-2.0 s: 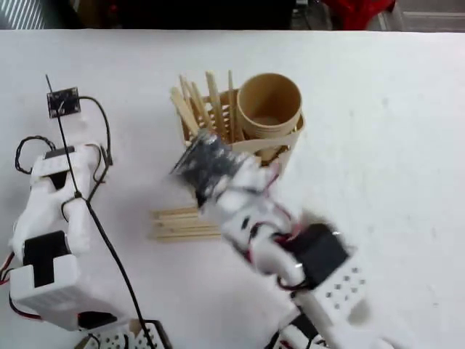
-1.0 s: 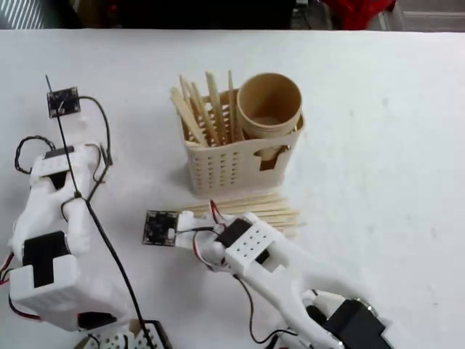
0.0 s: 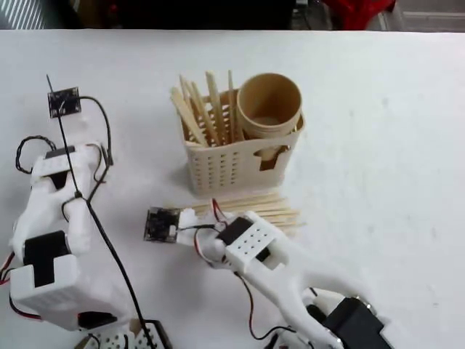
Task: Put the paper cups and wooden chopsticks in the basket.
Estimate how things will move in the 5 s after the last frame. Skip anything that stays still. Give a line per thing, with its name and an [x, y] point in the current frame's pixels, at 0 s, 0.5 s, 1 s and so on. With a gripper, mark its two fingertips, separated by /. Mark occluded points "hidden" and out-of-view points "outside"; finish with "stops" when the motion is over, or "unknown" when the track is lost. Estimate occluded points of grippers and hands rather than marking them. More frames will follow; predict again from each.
wooden chopstick: [234, 228] [231, 218] [229, 208] [213, 163] [211, 50] [210, 105] [210, 124] stops
wooden chopstick: [224, 227] [224, 227] [224, 227] [224, 227] [224, 227] [224, 227] [224, 227] [224, 227] [224, 227] [225, 229] [229, 237]
right gripper: [214, 232]/[215, 228] [214, 219]/[215, 215] [213, 206]/[215, 202] [198, 157]/[202, 153] [200, 35]/[209, 33] [204, 23]/[232, 11] [208, 130]/[227, 112] [213, 233]/[219, 214] [220, 229]/[226, 210] [215, 225]/[221, 207] [216, 230]/[221, 213]

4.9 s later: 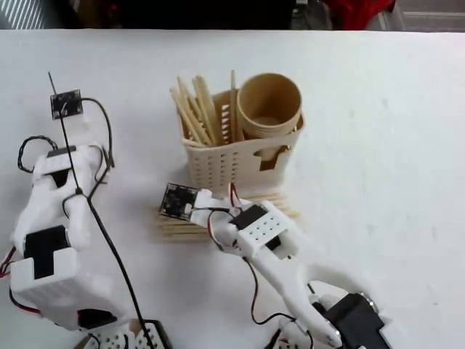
wooden chopstick: [230, 229] [228, 233] [228, 233] [226, 230] [226, 230] [224, 229] [222, 228] [217, 216] [211, 201] [177, 86] [178, 33]
wooden chopstick: [230, 236] [224, 241] [224, 241] [224, 237] [224, 237] [224, 236] [224, 234] [224, 223] [224, 209] [207, 124] [278, 262]
right gripper: [216, 228]/[222, 211] [216, 238]/[219, 222] [218, 242]/[221, 224] [214, 237]/[217, 220] [218, 238]/[222, 220] [213, 236]/[216, 223] [208, 234]/[210, 226] [210, 221]/[212, 215] [214, 206]/[217, 200] [174, 89]/[180, 83] [165, 23]/[174, 18]

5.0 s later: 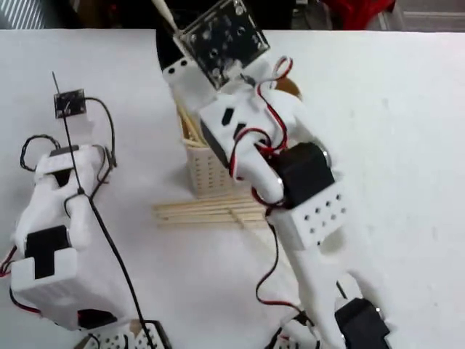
wooden chopstick: [178, 33] [183, 40] [185, 41] hidden [211, 124] stops
wooden chopstick: [278, 262] [282, 256] [282, 256] [282, 256] hidden hidden hidden hidden hidden hidden [321, 216]
right gripper: [165, 23]/[174, 18] [170, 20]/[179, 17] [173, 27]/[187, 21] [195, 79]/[213, 65] [235, 205]/[247, 191] [247, 224]/[258, 211] [252, 217]/[263, 206] [255, 199]/[265, 190] [254, 167]/[263, 158] [275, 177]/[284, 166] [311, 216]/[319, 201]

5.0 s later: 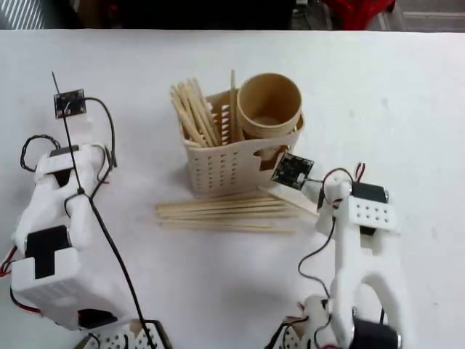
wooden chopstick: [321, 216] [323, 216] [327, 219] [318, 216] [269, 149] [216, 78] [203, 103] [204, 128] stops
wooden chopstick: [228, 217] [228, 217] [228, 217] [228, 217] [228, 217] [228, 217] [228, 217] [228, 217] [228, 217] [226, 216] [218, 215]
left gripper: [84, 151]/[92, 149] [84, 151]/[92, 149] [84, 151]/[92, 149] [84, 151]/[92, 149] [84, 151]/[92, 149] [84, 151]/[92, 149] [84, 151]/[92, 149] [84, 151]/[92, 149] [84, 151]/[92, 149] [66, 151]/[73, 149] [59, 151]/[67, 149]
right gripper: [311, 216]/[319, 201] [310, 213]/[314, 205] [311, 214]/[314, 209] [305, 211]/[308, 206] [260, 146]/[268, 142] [208, 74]/[219, 71] [192, 68]/[204, 63] [228, 135]/[243, 122] [227, 213]/[235, 197] [210, 222]/[216, 205] [196, 218]/[200, 201]

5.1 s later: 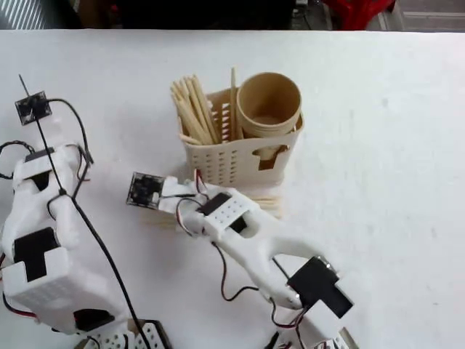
wooden chopstick: [214, 210] [216, 209] [218, 208] [219, 211] [220, 213] [221, 214] [221, 215] [220, 216] [218, 220] stops
wooden chopstick: [215, 215] [218, 214] [220, 213] [221, 215] [222, 216] [223, 217] [223, 218] [222, 220] [221, 223] stops
right gripper: [192, 217]/[196, 200] [206, 214]/[212, 199] [219, 210]/[226, 197] [226, 206]/[233, 194] [233, 202]/[240, 190] [235, 200]/[243, 190] [231, 204]/[239, 193] [230, 211]/[238, 199] [232, 220]/[239, 206] [220, 227]/[224, 211] [215, 233]/[219, 216]

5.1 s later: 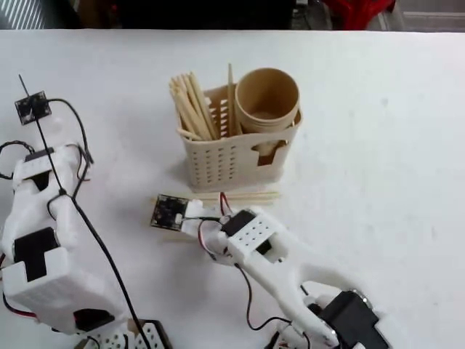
wooden chopstick: [218, 220] [218, 220] [218, 220] [218, 221] [218, 218] hidden hidden hidden [213, 118] stops
right gripper: [214, 233]/[218, 217] [217, 229]/[222, 212] [213, 227]/[216, 215] [209, 225]/[211, 218] [209, 219]/[211, 214] [203, 176]/[213, 169] [194, 111]/[216, 101] [184, 45]/[219, 33] [194, 182]/[211, 158] [200, 241]/[203, 217] [199, 234]/[203, 214]

